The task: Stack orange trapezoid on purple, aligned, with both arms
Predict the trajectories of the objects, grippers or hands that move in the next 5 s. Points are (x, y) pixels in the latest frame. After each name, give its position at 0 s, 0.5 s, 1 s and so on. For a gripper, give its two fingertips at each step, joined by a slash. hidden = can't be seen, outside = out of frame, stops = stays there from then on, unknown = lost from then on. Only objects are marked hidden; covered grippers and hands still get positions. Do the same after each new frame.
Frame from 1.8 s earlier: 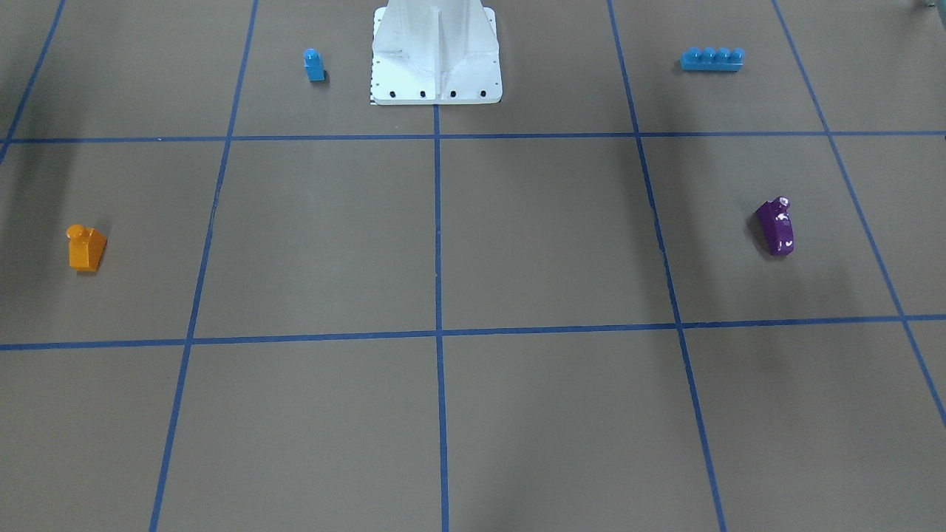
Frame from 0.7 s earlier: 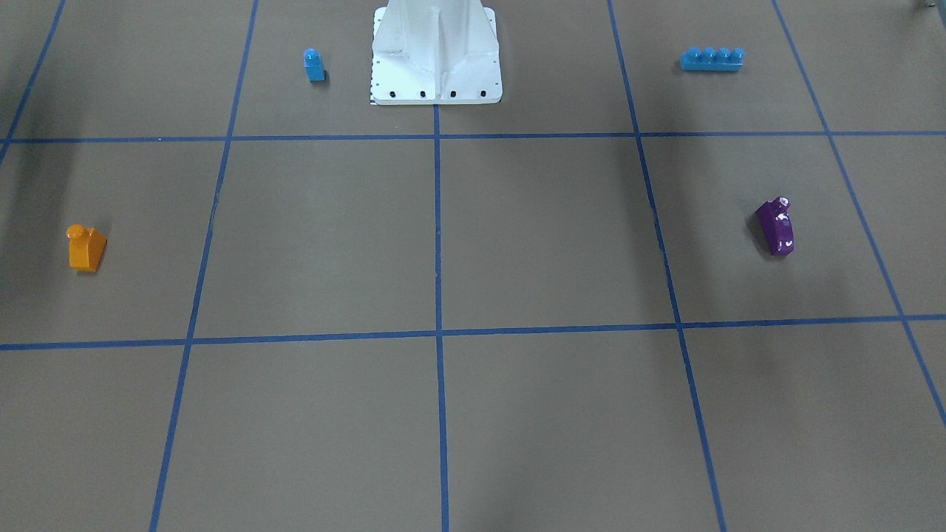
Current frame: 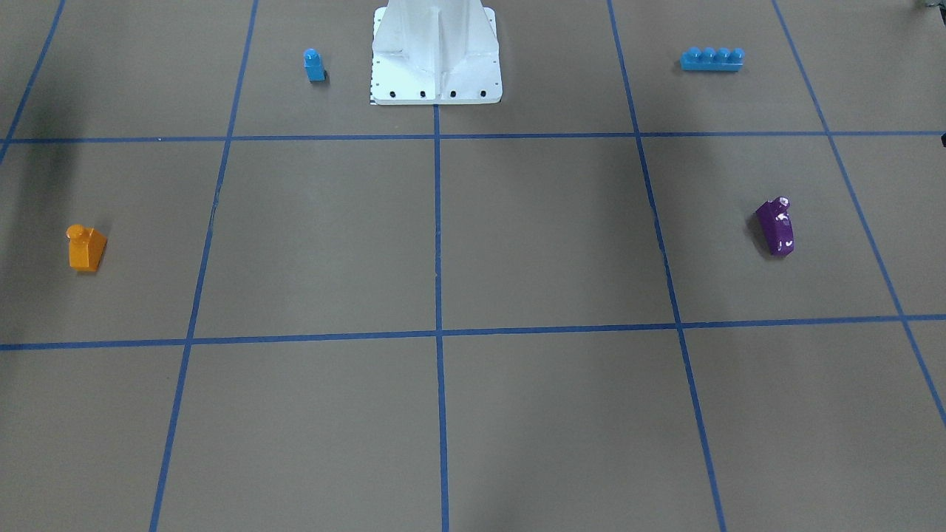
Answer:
purple trapezoid block: (776, 226) (776, 226) (776, 226) (776, 226) (776, 226) (776, 227) (775, 229) (715, 246) (651, 264) (558, 258) (458, 242)
robot's left gripper: outside/(945, 146) outside (942, 183)/(885, 167) (858, 199)/(808, 193) (814, 214)/(766, 213) (800, 224)/(758, 222) (782, 226)/(764, 225) (753, 243)/(735, 241) (674, 266)/(655, 264) (554, 244)/(535, 243) (465, 238)/(446, 237)

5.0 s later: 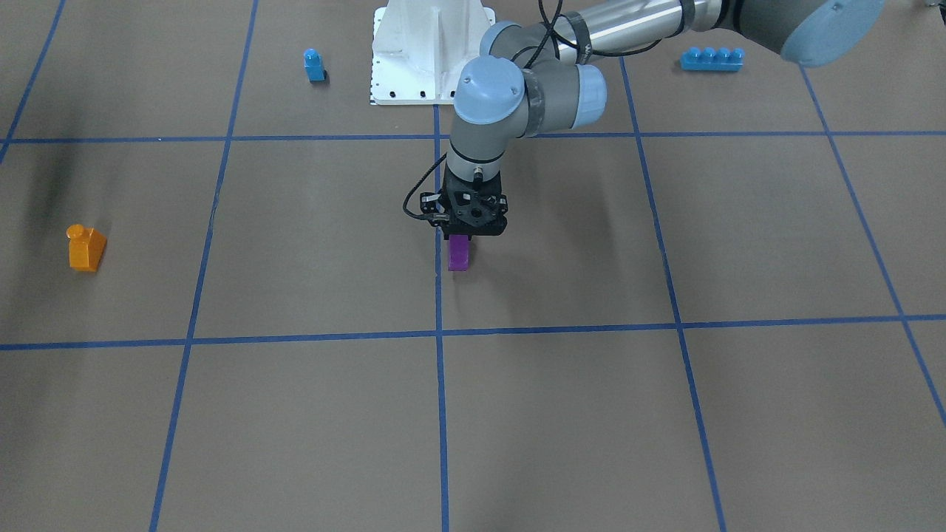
purple trapezoid block: (458, 242) (449, 243) (440, 244) stops
orange trapezoid block: (86, 248) (86, 248) (86, 248) (86, 248) (86, 248) (86, 248) (86, 248) (86, 248) (86, 248) (92, 249) (126, 251)
robot's left gripper: (467, 238)/(449, 237) (447, 239)/(429, 239) (447, 240)/(428, 240) (455, 237)/(417, 237) (462, 226)/(410, 223) (561, 175)/(502, 165) (701, 174)/(638, 155) (733, 173)/(669, 154) (732, 173)/(668, 154) (732, 174)/(669, 156) (767, 172)/(702, 157)
robot's right gripper: outside outside outside outside outside (33, 224)/outside (78, 238)/(26, 245) (91, 241)/(42, 242) (99, 243)/(59, 244) (96, 245)/(77, 246) (122, 251)/(103, 252)

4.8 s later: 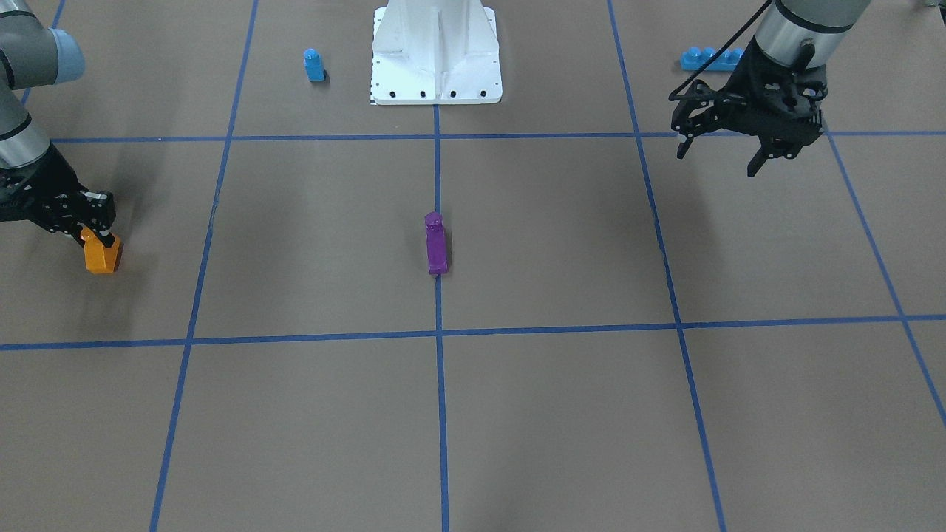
orange trapezoid block: (100, 251) (176, 252) (252, 250) (321, 229) (374, 225) (426, 222) (430, 220) stops
robot's left gripper: (747, 174)/(683, 157) (832, 167)/(762, 156) (908, 159)/(844, 151) outside/(894, 156) stops
robot's right gripper: (109, 247)/(90, 248) (173, 266)/(153, 267) (263, 245)/(241, 248) (360, 206)/(339, 208) (432, 209)/(412, 209) (435, 218)/(416, 220) stops

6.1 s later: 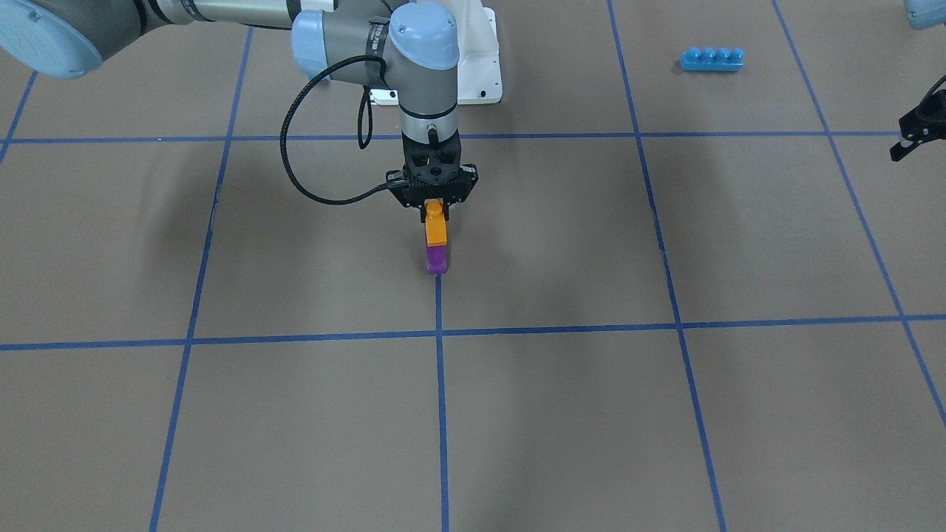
robot's left gripper: outside/(895, 157) outside/(895, 157) outside/(895, 158) outside/(895, 158) outside/(895, 158) outside/(895, 156) outside/(896, 154) outside/(909, 154) outside outside outside
robot's right gripper: (444, 220)/(425, 222) (441, 222)/(422, 224) (443, 225)/(425, 226) (446, 231)/(426, 233) (460, 222)/(413, 227) (458, 192)/(403, 198) (360, 201)/(294, 212) (126, 234)/(46, 257) outside outside outside

